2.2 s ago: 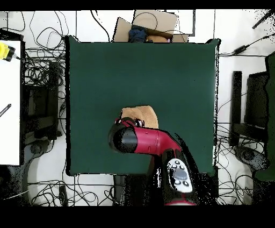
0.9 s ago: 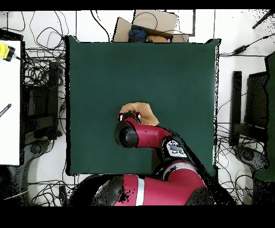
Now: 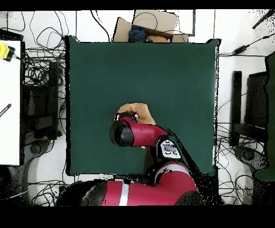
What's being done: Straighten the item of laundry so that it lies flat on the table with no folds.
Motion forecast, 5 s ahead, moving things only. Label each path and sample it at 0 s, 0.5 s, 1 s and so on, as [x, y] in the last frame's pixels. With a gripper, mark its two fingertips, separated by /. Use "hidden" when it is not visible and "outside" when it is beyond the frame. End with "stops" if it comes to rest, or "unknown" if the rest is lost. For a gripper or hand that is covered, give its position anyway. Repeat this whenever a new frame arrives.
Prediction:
tan towel: [136, 123] [126, 125] [118, 127] [110, 131] [99, 135] [95, 134] [100, 131] [113, 125] [123, 121] [125, 117] [125, 112]
gripper: [129, 111]/[129, 111] [118, 122]/[118, 122] [112, 126]/[112, 126] [102, 131]/[102, 131] [88, 140]/[88, 140] [87, 136]/[87, 136] [92, 132]/[92, 132] [109, 123]/[109, 123] [128, 116]/[128, 116] [126, 116]/[126, 116] [117, 114]/[127, 115]

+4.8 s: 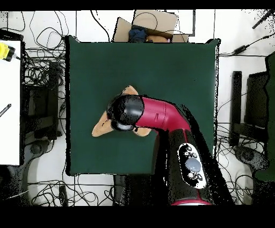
tan towel: [125, 113] [125, 112] [125, 112] [125, 112] [125, 112] [124, 111] [123, 110] [122, 109] [122, 109] [121, 107] [120, 106]
gripper: [119, 114]/[128, 115] [115, 113]/[125, 114] [115, 105]/[124, 106] [115, 92]/[124, 92] [113, 94]/[121, 94] [112, 93]/[120, 93] [109, 92]/[117, 90] [109, 92]/[117, 90] [111, 91]/[118, 90] [115, 88]/[115, 88] [112, 87]/[112, 87]

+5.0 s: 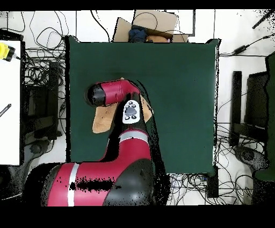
tan towel: [120, 106] [119, 105] [114, 96] [114, 88] [110, 87] [98, 86] [82, 90] [72, 74] [94, 63] [108, 70] [113, 77]
gripper: [112, 87]/[112, 87] [111, 91]/[111, 91] [109, 90]/[109, 90] [110, 84]/[110, 84] [107, 86]/[107, 86] [85, 92]/[85, 92] [58, 93]/[58, 93] [55, 75]/[55, 75] [91, 57]/[91, 57] [110, 72]/[110, 72] [120, 77]/[120, 77]

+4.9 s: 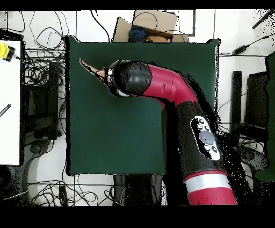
tan towel: [113, 76] [116, 84] [115, 87] [112, 88] [110, 89] [106, 93] [104, 112] [105, 113] stops
gripper: [120, 77]/[120, 77] [127, 88]/[127, 88] [121, 100]/[121, 100] [117, 100]/[117, 100] [109, 102]/[109, 102] [93, 116]/[93, 116] [93, 126]/[93, 126] [102, 127]/[102, 127] [104, 126]/[104, 126] [100, 127]/[109, 125] [99, 127]/[108, 125]

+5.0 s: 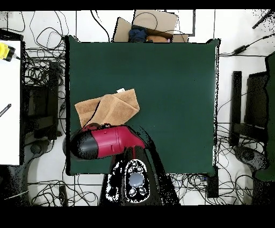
gripper: [99, 127]/[108, 125] [96, 127]/[105, 125] [89, 110]/[97, 108] [97, 97]/[105, 96] [100, 96]/[108, 95] [100, 96]/[108, 95] [100, 96]/[108, 95] [98, 94]/[106, 93] [100, 95]/[108, 94] [102, 99]/[110, 98] [102, 98]/[110, 97]

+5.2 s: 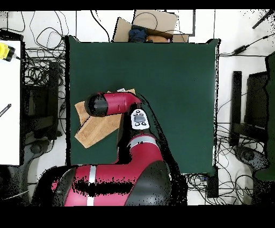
gripper: [102, 98]/[110, 97] [101, 98]/[109, 97] [101, 98]/[109, 97] [101, 99]/[109, 97] [101, 100]/[109, 99] [100, 98]/[108, 97] [100, 99]/[108, 98] [101, 100]/[109, 99] [102, 106]/[110, 105] [102, 111]/[110, 110] [99, 111]/[106, 113]

